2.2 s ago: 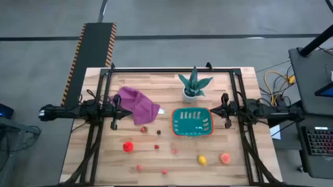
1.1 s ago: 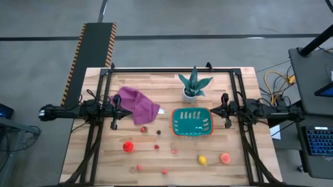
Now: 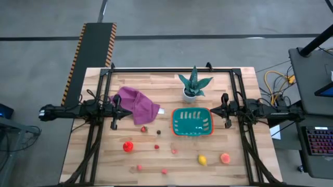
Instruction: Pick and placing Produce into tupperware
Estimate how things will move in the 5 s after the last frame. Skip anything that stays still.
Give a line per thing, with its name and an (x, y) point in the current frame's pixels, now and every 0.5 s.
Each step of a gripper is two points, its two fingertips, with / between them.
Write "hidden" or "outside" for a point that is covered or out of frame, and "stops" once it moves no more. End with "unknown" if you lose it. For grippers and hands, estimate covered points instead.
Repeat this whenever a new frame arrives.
robot's left gripper: (132, 113)/(132, 113) (132, 113)/(132, 113) (132, 113)/(132, 113) (132, 113)/(132, 113) (132, 113)/(132, 113) (132, 113)/(132, 113) (132, 113)/(132, 113) (128, 108)/(128, 108) (127, 106)/(127, 106) (123, 100)/(122, 107) (122, 99)/(122, 107)
robot's right gripper: (210, 111)/(210, 111) (210, 111)/(210, 111) (210, 111)/(210, 111) (210, 111)/(210, 111) (210, 111)/(210, 111) (210, 111)/(210, 111) (210, 110)/(210, 110) (213, 106)/(213, 106) (215, 105)/(215, 104) (213, 113)/(210, 104) (209, 133)/(206, 124)

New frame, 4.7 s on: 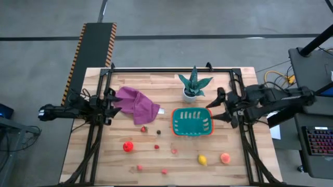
robot's left gripper: (122, 99)/(121, 107) (123, 99)/(122, 107) (124, 99)/(123, 107) (122, 91)/(124, 98) stops
robot's right gripper: (208, 119)/(205, 109) (212, 141)/(211, 131) (212, 157)/(214, 148) (208, 150)/(214, 145) (203, 161)/(211, 155) (200, 164)/(210, 157) (198, 162)/(208, 155) (196, 161)/(205, 155) (197, 163)/(206, 156) stops

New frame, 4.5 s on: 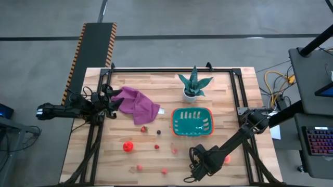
yellow lemon: hidden hidden hidden hidden hidden hidden (181, 166) (177, 178) (178, 163) (179, 148) (180, 144)
robot's right gripper: (198, 163)/(207, 156) (199, 162)/(206, 157) (200, 162)/(205, 158) (200, 164)/(205, 160) (193, 165)/(198, 160) (187, 158)/(190, 152) (177, 171)/(177, 162) outside/(173, 179) (177, 185)/(174, 174) (175, 150)/(178, 141) (181, 135)/(187, 127)

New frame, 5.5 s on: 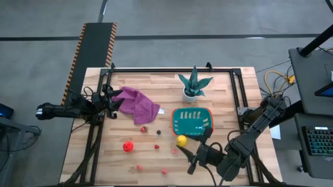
yellow lemon: (182, 141) (182, 143) (182, 144) (187, 128) hidden hidden hidden hidden hidden hidden hidden
robot's right gripper: (177, 144)/(181, 135) (181, 186)/(177, 176) (179, 163)/(178, 153) (184, 131)/(188, 124) (192, 114)/(198, 109) (197, 110)/(203, 106) (198, 115)/(203, 112) (197, 118)/(203, 113) (197, 118)/(204, 113) (196, 118)/(203, 113) (189, 126)/(195, 121)

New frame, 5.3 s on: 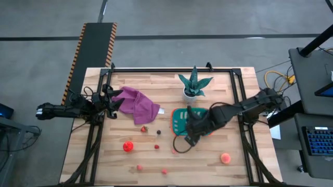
peach: (225, 158) hidden (225, 158) (225, 158) (225, 158) (225, 158) (225, 158) (225, 158) (225, 158) (224, 158) (203, 160)
robot's right gripper: (191, 137)/(196, 131) (209, 157)/(215, 152) (217, 168)/(228, 160) (220, 166)/(230, 158) (223, 163)/(232, 156) (222, 161)/(231, 154) (220, 162)/(229, 155) (220, 162)/(229, 156) (221, 163)/(228, 158) (222, 162)/(228, 158) (204, 163)/(208, 156)

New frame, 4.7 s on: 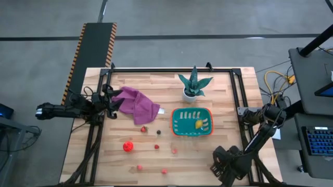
peach: hidden (203, 160) (198, 170) (198, 178) (198, 185) (198, 186) (197, 178) (198, 165) (198, 154) (197, 148) hidden
robot's right gripper: (217, 162)/(222, 157) (199, 164)/(202, 156) (194, 175)/(195, 165) (193, 186)/(193, 174) outside/(192, 181) outside/(192, 183) (193, 186)/(192, 174) (195, 163)/(196, 153) (194, 160)/(195, 150) (193, 149)/(195, 140) (192, 138)/(194, 130)

